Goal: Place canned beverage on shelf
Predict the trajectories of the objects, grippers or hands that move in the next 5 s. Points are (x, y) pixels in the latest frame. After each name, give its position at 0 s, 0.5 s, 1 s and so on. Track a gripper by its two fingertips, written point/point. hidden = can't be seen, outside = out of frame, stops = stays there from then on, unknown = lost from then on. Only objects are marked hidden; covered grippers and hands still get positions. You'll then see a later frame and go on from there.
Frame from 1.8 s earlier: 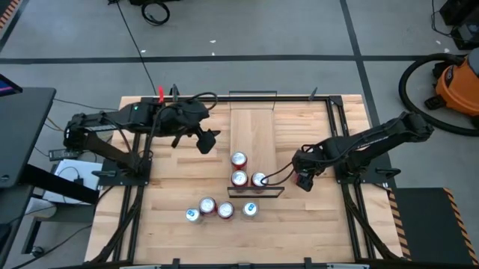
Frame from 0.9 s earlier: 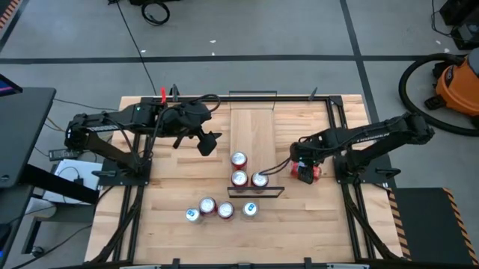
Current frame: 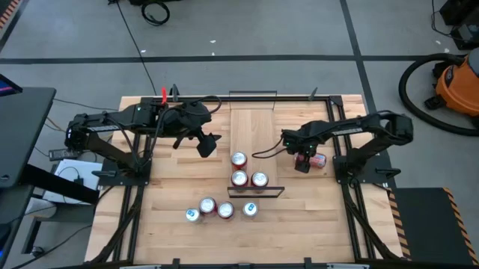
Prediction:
red soda can: (311, 160) (306, 158) (285, 144) (273, 140) (269, 147) (267, 152) (267, 154) stops
robot's right gripper: (301, 167)/(306, 152) (297, 165)/(301, 153) (275, 146)/(279, 134) (260, 144)/(264, 132) (259, 148)/(263, 136) (258, 156)/(261, 142) (258, 163)/(261, 146) (265, 164)/(267, 146) (274, 165)/(274, 146) (276, 160)/(275, 142) (269, 161)/(266, 142)

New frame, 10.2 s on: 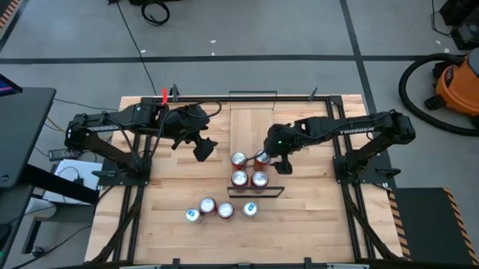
robot's right gripper: (270, 166)/(268, 147) (265, 166)/(258, 147) (263, 168)/(256, 151) (260, 163)/(259, 150) (257, 160)/(264, 149) (258, 163)/(265, 151) (256, 160)/(262, 146) (267, 168)/(262, 150) (267, 167)/(261, 150) (264, 164)/(263, 149) (261, 165)/(267, 153)

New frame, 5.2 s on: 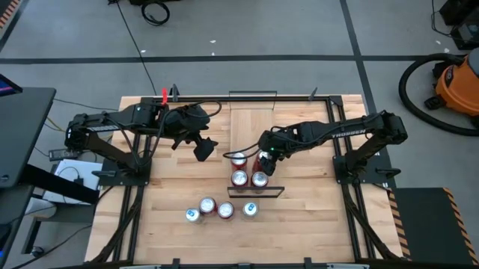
robot's left gripper: (209, 128)/(218, 143) (209, 128)/(218, 143) (211, 134)/(219, 149) (218, 138)/(224, 155) (216, 160)/(220, 177) (193, 199)/(198, 216) (188, 206)/(193, 224) (196, 202)/(200, 221) (195, 205)/(201, 222) (193, 206)/(199, 223) (190, 202)/(194, 213)
robot's right gripper: (260, 165)/(268, 154) (260, 167)/(269, 153) (258, 162)/(266, 148) (268, 151)/(275, 135) (280, 144)/(288, 128) (280, 139)/(288, 123) stops

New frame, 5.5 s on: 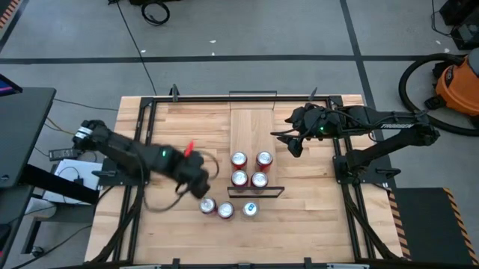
silver can with blue tab: hidden hidden (233, 131) (239, 130) (242, 136) (242, 141) stops
robot's left gripper: (190, 175)/(199, 183) (209, 144)/(220, 147) (226, 123)/(235, 126) (232, 122)/(242, 126) (236, 125)/(245, 131) (239, 131)/(246, 139) (240, 130)/(249, 140) (247, 123)/(252, 136) (251, 124)/(248, 138) stops
robot's right gripper: (277, 138)/(285, 122) (277, 138)/(285, 122) (278, 137)/(285, 120) (277, 128)/(284, 112) (279, 128)/(285, 112) (278, 128)/(285, 112) (278, 127)/(285, 112) (278, 127)/(285, 112) (288, 125)/(295, 109) (284, 122)/(292, 108) (282, 122)/(291, 107)

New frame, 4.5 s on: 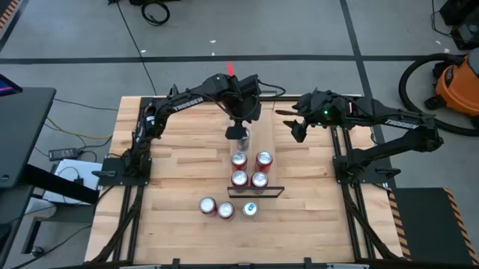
robot's left gripper: (250, 123)/(246, 136) (252, 127)/(245, 140) (250, 124)/(245, 138) (246, 125)/(242, 140) (246, 129)/(243, 142) (242, 130)/(244, 141) (238, 131)/(247, 138) (234, 138)/(246, 143) (233, 138)/(246, 142) (236, 134)/(250, 139) (233, 137)/(245, 148)
robot's right gripper: (284, 122)/(292, 108) (282, 122)/(291, 107) (282, 122)/(291, 108) (282, 123)/(291, 108) (282, 123)/(290, 108) (282, 123)/(290, 108) (282, 123)/(290, 108) (280, 126)/(287, 111) (279, 127)/(285, 111) (279, 129)/(285, 113) (280, 132)/(285, 115)

